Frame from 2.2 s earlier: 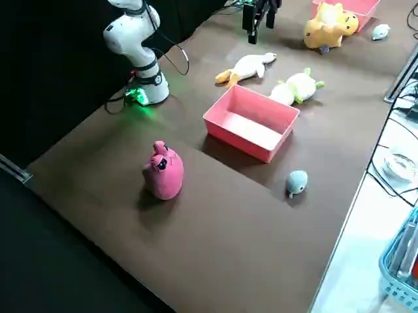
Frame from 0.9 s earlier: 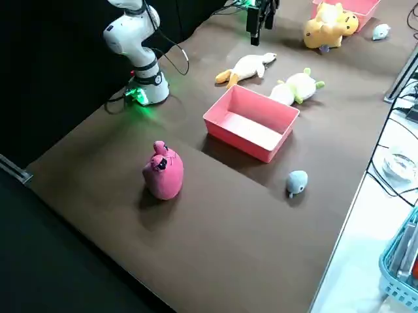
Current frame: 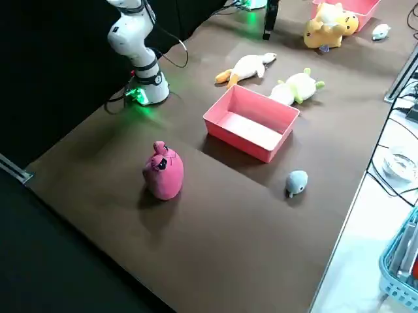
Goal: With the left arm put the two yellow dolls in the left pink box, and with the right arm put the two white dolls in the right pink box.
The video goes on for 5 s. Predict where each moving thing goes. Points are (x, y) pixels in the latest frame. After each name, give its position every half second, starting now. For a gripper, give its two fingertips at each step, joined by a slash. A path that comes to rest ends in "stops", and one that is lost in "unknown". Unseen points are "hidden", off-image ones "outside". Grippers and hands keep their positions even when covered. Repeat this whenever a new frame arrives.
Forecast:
white goose plush with orange feet: (246, 68) (246, 68) (246, 68) (246, 68) (246, 67) (245, 67) (246, 68) (251, 71) (255, 75) (254, 86) (251, 99)
yellow plush doll with tag: (323, 34) (323, 34) (323, 34) (322, 34) (323, 29) (326, 22) (330, 15) (336, 8) (343, 1) stops
robot's left gripper: outside (348, 9)/(344, 2) (345, 22)/(339, 15) (334, 37)/(330, 28) (330, 40)/(328, 33) (335, 30)/(334, 29) (340, 8)/(340, 7) outside outside outside outside
robot's right gripper: (266, 39)/(266, 26) (259, 56)/(253, 45) (256, 55)/(247, 46) (253, 65)/(244, 56) (254, 67)/(246, 59) (251, 65)/(249, 63) (253, 55)/(252, 55) (260, 51)/(259, 49) (260, 71)/(260, 69) (259, 88)/(259, 87) (251, 101)/(252, 99)

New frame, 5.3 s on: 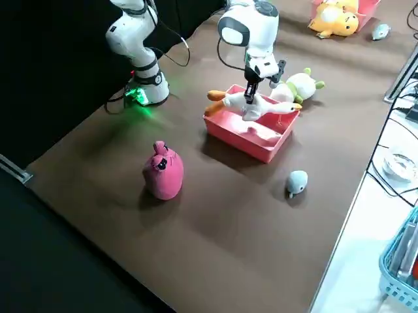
white goose plush with orange feet: (250, 106) (248, 110) (246, 114) (245, 118) stops
yellow plush doll with pale belly: (336, 20) (336, 20) (337, 19) (338, 18) (337, 19) (337, 19) (336, 15) (334, 9) (330, 1) (337, 1) (344, 2)
robot's left gripper: outside (346, 4)/outside (345, 21)/(347, 14) (347, 19)/(351, 12) (346, 21)/(349, 14) (345, 21)/(346, 19) (345, 20)/(346, 19) (344, 1)/outside outside outside outside
robot's right gripper: (250, 104)/(250, 102) (247, 116)/(248, 114) (257, 109)/(261, 98) (288, 74)/(287, 61) (304, 91)/(293, 81) (301, 95)/(288, 85) (299, 94)/(285, 84) (297, 91)/(284, 80) (296, 90)/(283, 80) (294, 93)/(287, 88) (292, 91)/(291, 90)

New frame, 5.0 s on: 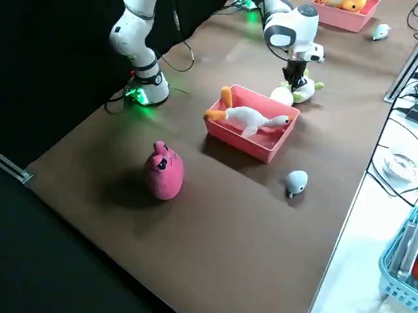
white and green plush doll: (295, 91) (285, 84) (274, 80) (255, 100) (259, 97) (260, 103) (262, 109) stops
robot's left gripper: outside (350, 6)/(352, 5) (350, 6)/(357, 1) outside outside outside outside outside outside stops
robot's right gripper: (292, 91)/(291, 90) (297, 70)/(296, 68) (266, 82)/(266, 80) (251, 94)/(252, 93) (254, 92)/(255, 91) (257, 95)/(258, 93) (257, 107)/(258, 106) (261, 108)/(266, 100) (272, 81)/(282, 65) (269, 38)/(280, 24) (244, 31)/(257, 17)

